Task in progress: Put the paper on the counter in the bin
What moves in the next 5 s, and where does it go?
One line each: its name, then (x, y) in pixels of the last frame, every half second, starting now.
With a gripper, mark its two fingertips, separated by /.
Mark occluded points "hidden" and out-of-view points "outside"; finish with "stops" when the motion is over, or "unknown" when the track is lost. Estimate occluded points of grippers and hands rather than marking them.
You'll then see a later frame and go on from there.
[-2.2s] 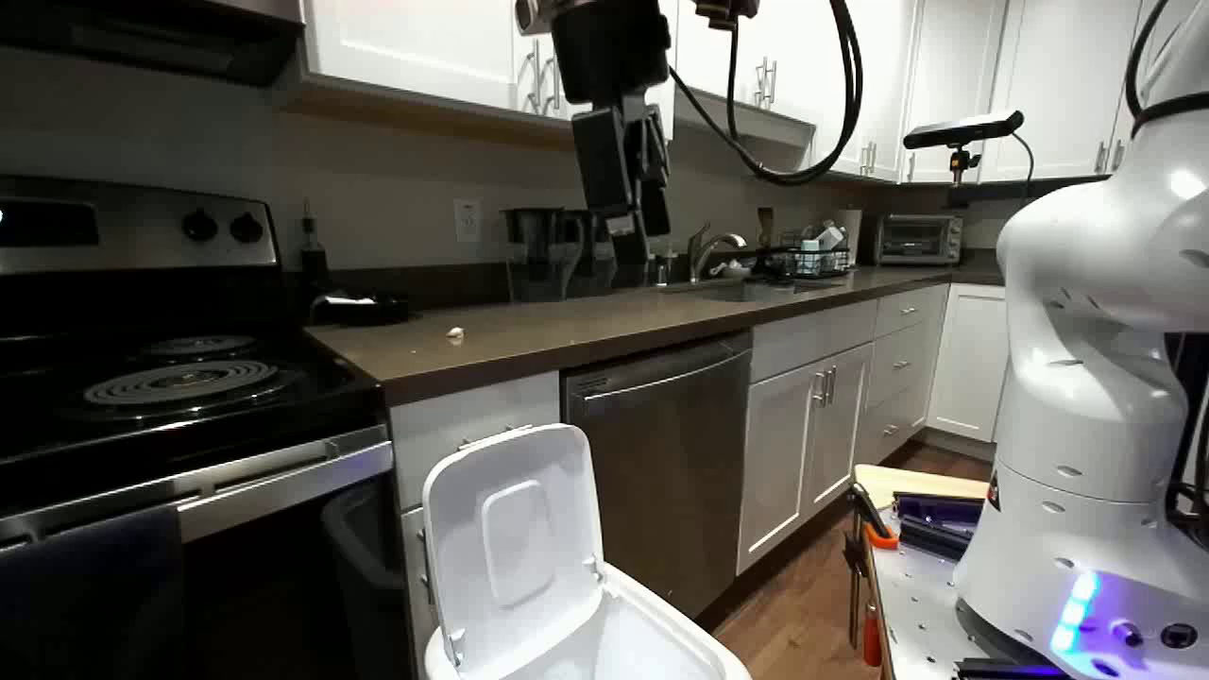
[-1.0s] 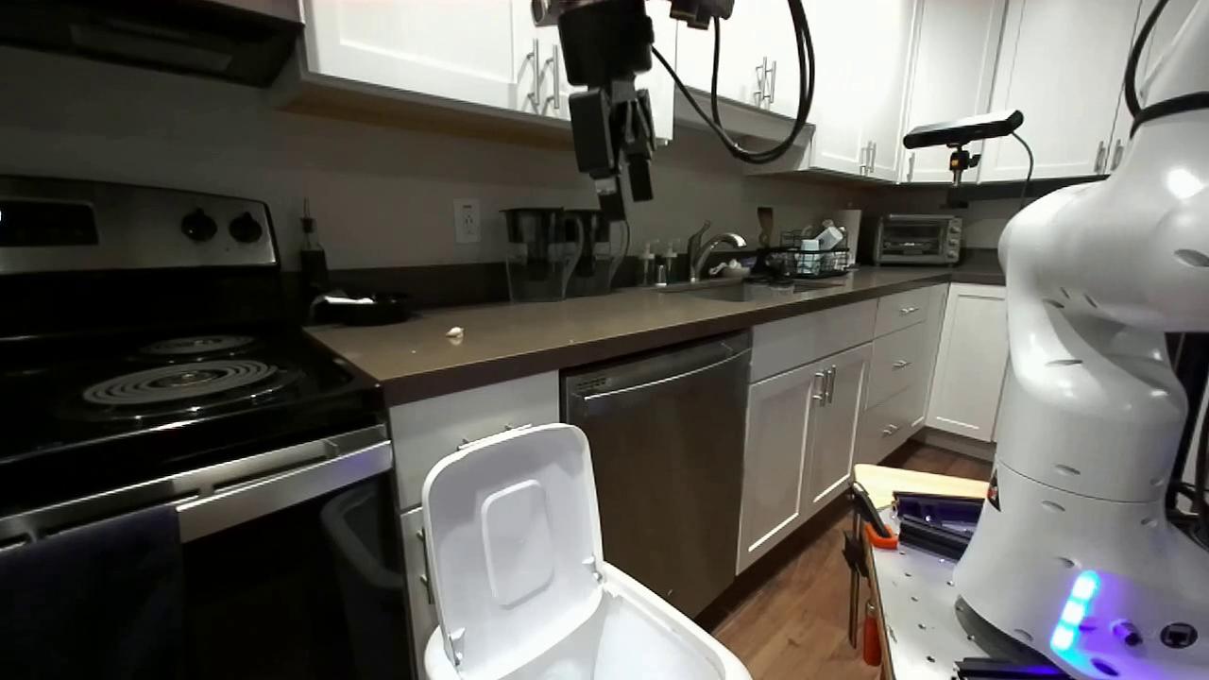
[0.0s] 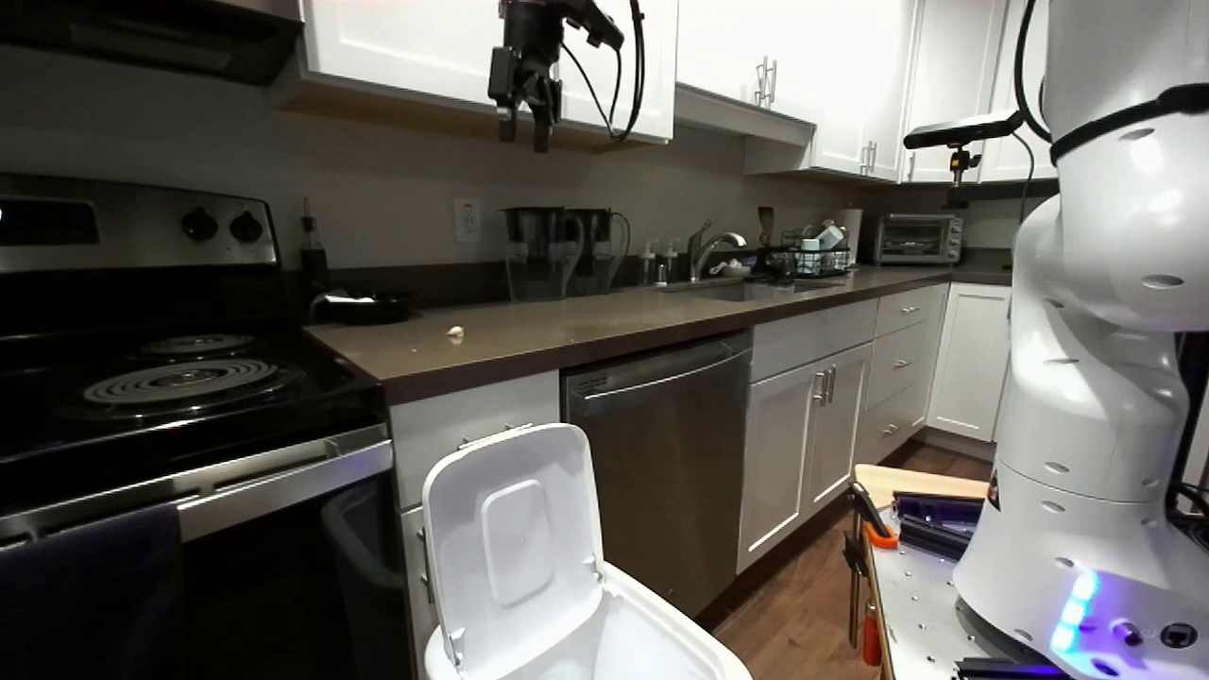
gripper: (542, 153)/(510, 144) (522, 162)/(487, 154) (517, 172)/(482, 164) (493, 208)/(458, 207) (494, 250)/(463, 254) (497, 256)/(471, 261) (504, 264)/(484, 278) (503, 256)/(500, 275) (496, 267)/(510, 279) (491, 272)/(510, 283) (484, 264)/(513, 274)

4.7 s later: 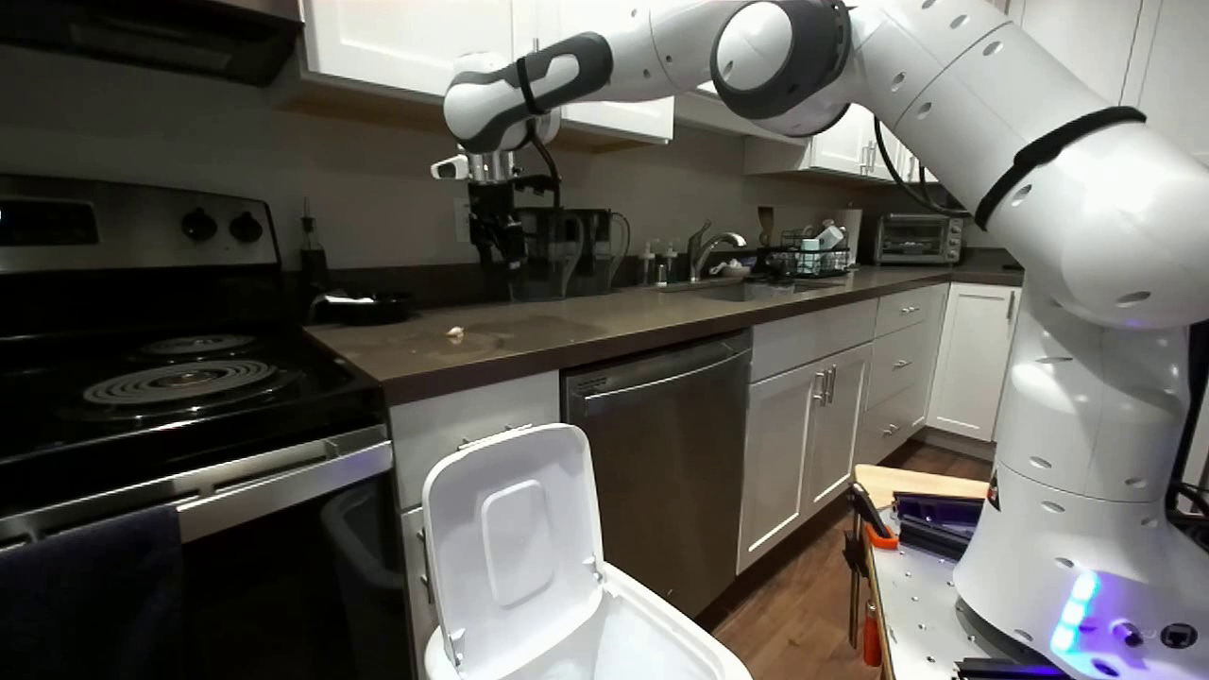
gripper: (489, 271)/(512, 282) (480, 264)/(510, 275) (465, 283)/(495, 295) (455, 307)/(483, 318) (453, 311)/(479, 322) (456, 320)/(477, 329) (457, 324)/(480, 333) (454, 325)/(476, 334) (457, 332)/(472, 338) stops

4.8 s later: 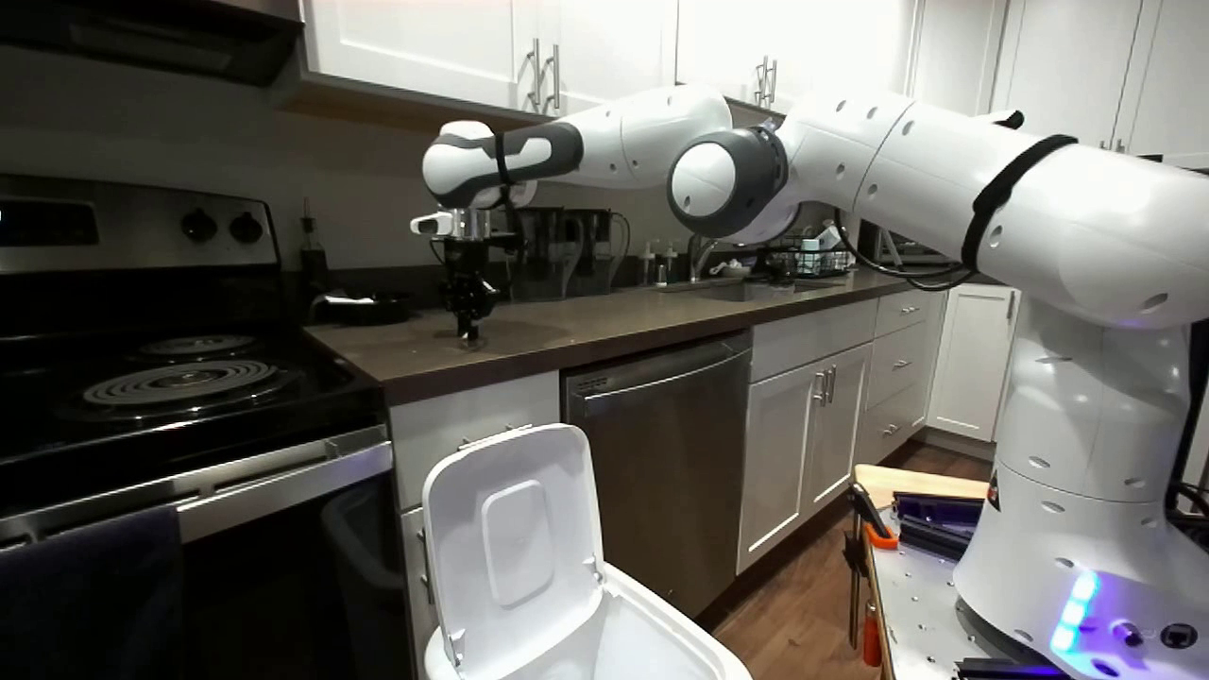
small crumpled white paper: (465, 334) (454, 333) (443, 332) (432, 330) (431, 322) (434, 321) (423, 322) (417, 327) (427, 331) (449, 332) (441, 341)
gripper: (465, 337)/(473, 338) (456, 330)/(464, 332) (446, 328)/(453, 329) (434, 332)/(440, 334) (433, 321)/(439, 323) (434, 322)/(439, 325) (417, 322)/(420, 325) (409, 327)/(412, 330) (422, 333)/(424, 336) (446, 334)/(447, 336) (439, 342)/(439, 345)

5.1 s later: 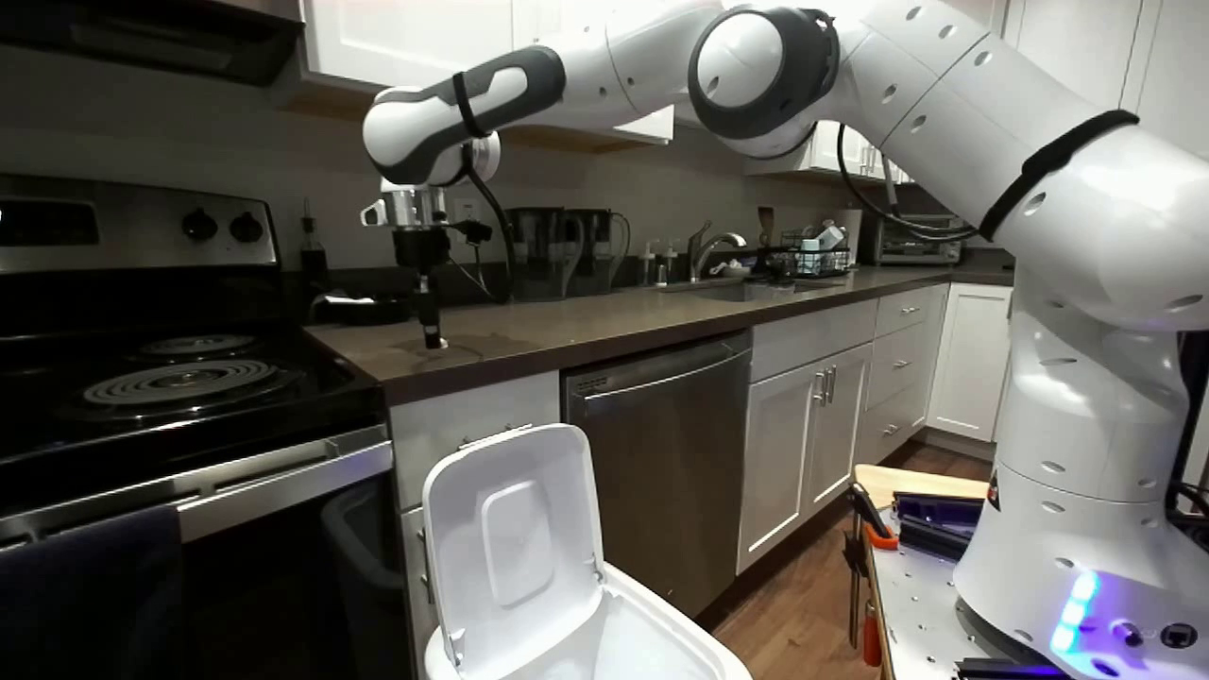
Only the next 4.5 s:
small crumpled white paper: (438, 344) (438, 344) (458, 356) (479, 368) (501, 373) (519, 375) (525, 388) (535, 405) stops
gripper: (436, 345)/(435, 347) (434, 345)/(433, 348) (450, 359)/(448, 362) (466, 373)/(464, 377) (504, 374)/(502, 379) (516, 376)/(514, 380) (523, 390)/(520, 394) (532, 409)/(528, 414) stops

